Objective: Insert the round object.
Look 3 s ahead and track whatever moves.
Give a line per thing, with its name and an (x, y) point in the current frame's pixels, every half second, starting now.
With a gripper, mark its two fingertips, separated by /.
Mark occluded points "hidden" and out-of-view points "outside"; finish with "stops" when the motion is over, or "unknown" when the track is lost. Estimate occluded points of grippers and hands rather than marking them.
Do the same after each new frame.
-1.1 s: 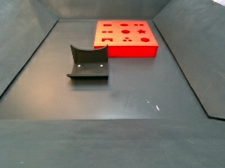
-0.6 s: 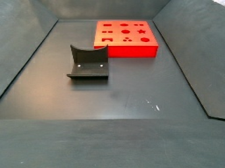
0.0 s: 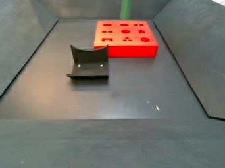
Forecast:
green cylinder peg: (126, 4) (128, 9) (127, 14) (127, 17) (126, 22) (127, 26) (130, 29)
robot gripper: outside (123, 6)/(135, 6) (122, 10)/(134, 11) (122, 14)/(134, 14) (121, 18)/(132, 19) (122, 22)/(133, 23) (126, 26)/(136, 27)

